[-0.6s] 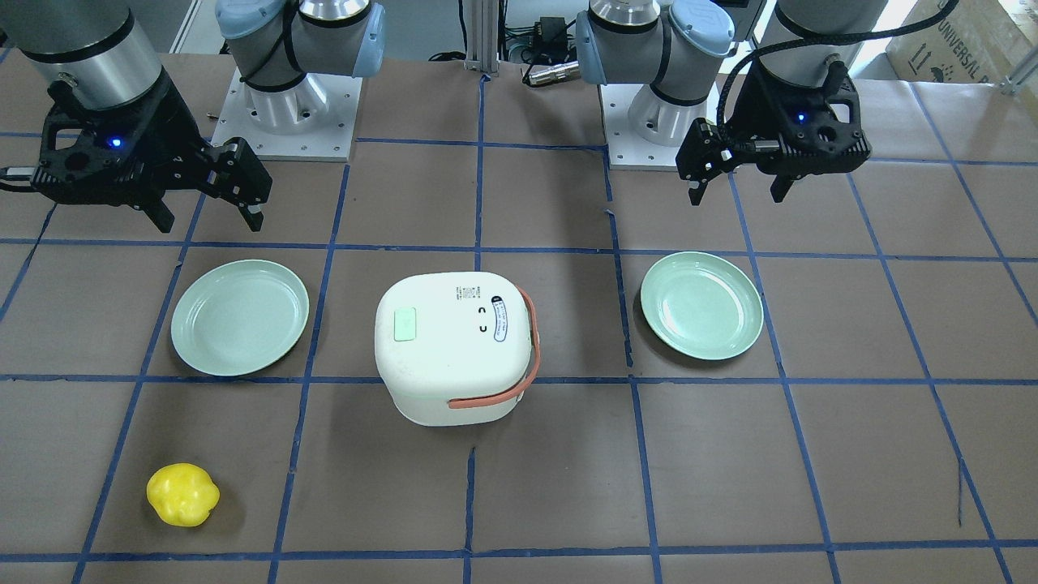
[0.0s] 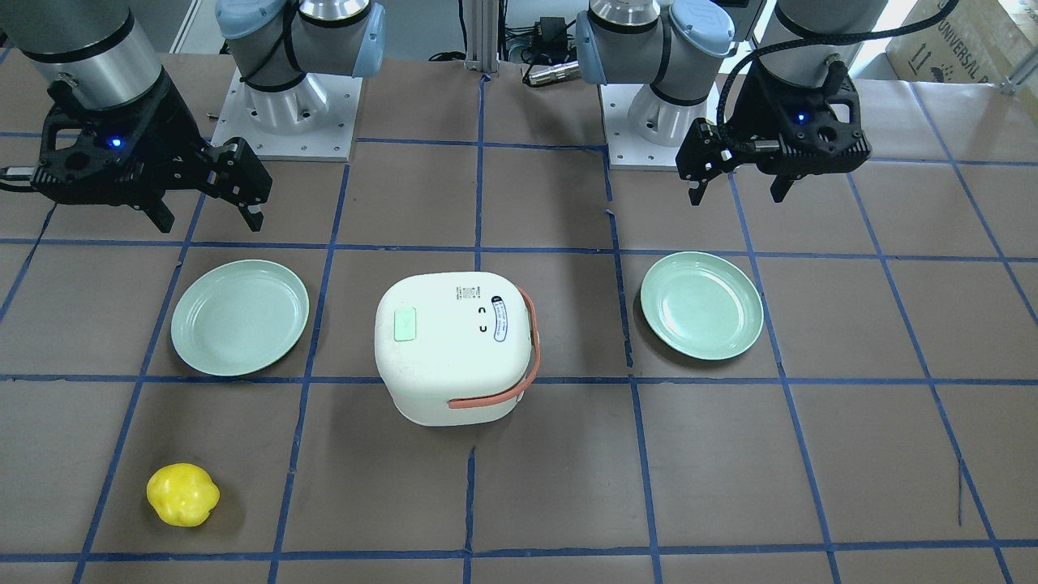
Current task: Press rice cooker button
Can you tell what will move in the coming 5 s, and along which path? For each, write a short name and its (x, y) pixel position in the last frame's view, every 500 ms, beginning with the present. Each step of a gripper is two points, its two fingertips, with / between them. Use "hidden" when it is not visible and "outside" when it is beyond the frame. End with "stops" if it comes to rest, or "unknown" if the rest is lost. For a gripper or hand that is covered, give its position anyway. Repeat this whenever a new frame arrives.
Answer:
robot's right gripper: (251, 226)/(167, 226) (250, 226)/(166, 227) (250, 226)/(167, 226) (250, 227)/(166, 227) (236, 239)/(189, 241) (237, 250)/(237, 250) (322, 270)/(322, 270) (357, 300)/(356, 300) (376, 311)/(376, 311) (390, 321)/(390, 321) (399, 334)/(398, 334)

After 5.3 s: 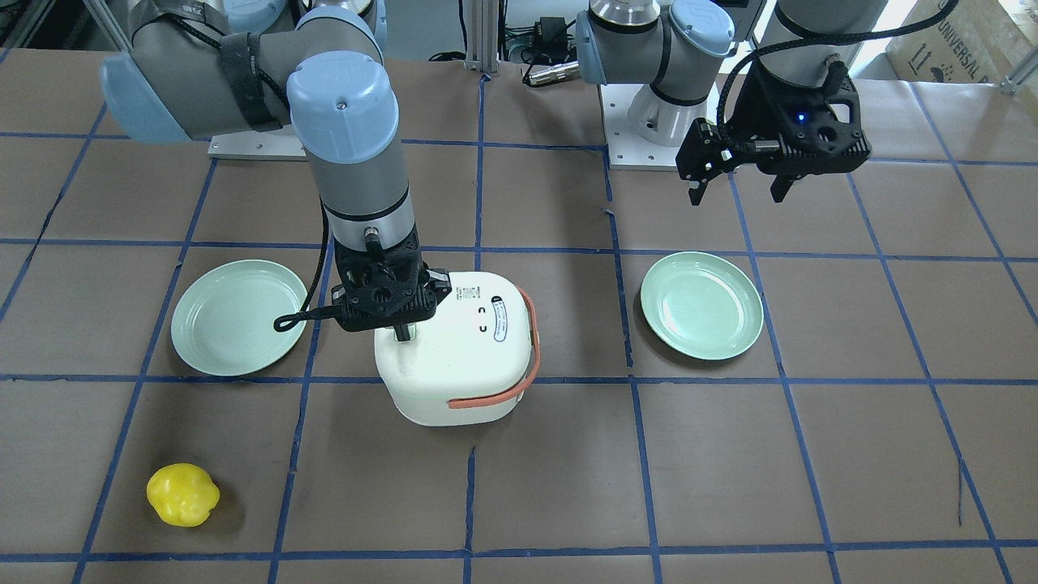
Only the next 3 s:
robot's right gripper: (400, 337)/(400, 337) (397, 343)/(397, 343) (387, 312)/(386, 312) (343, 272)/(329, 273) (284, 257)/(202, 255) (265, 263)/(175, 260) (258, 258)/(168, 254)

